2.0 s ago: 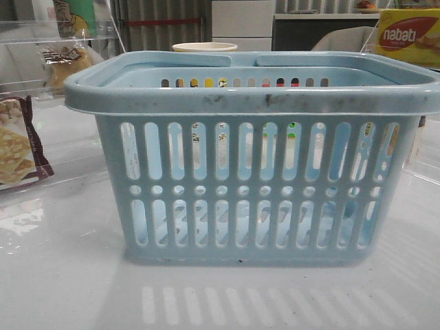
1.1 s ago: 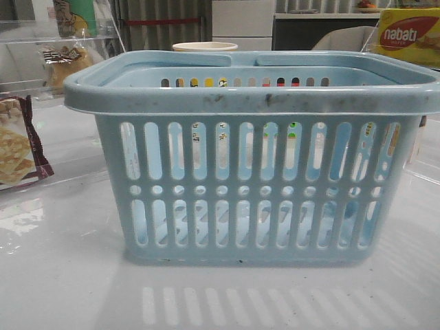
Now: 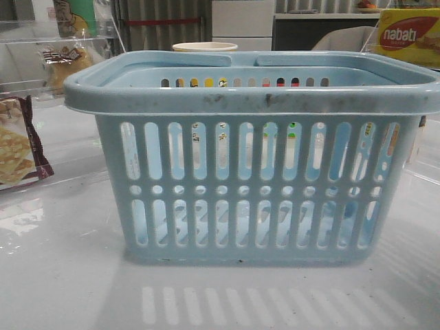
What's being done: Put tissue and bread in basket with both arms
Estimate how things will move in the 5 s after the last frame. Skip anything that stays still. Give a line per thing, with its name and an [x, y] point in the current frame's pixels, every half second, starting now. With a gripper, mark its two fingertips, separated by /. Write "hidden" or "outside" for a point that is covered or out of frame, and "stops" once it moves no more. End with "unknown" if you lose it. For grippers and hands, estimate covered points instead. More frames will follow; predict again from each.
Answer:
black tissue pack: hidden hidden hidden hidden hidden hidden hidden [269, 25] [295, 167] [305, 215] [305, 215]

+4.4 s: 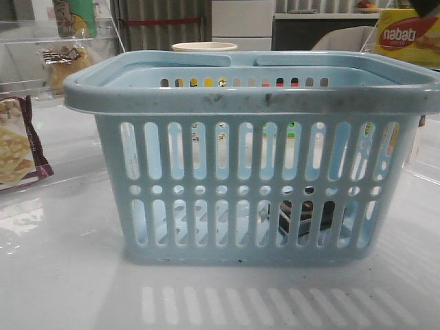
black tissue pack: [305, 215] [305, 215] [305, 215] [305, 215] [305, 215] [305, 215] [305, 215] [313, 217] stops
bread in clear wrapper: [67, 67] [67, 67] [67, 67] [68, 66] [70, 64] hidden [184, 16] [189, 126] [218, 185] [228, 192] [228, 192]
left gripper: outside outside [20, 34]/[63, 40] [44, 67]/[81, 67] [55, 67]/[80, 68] outside outside outside outside outside outside

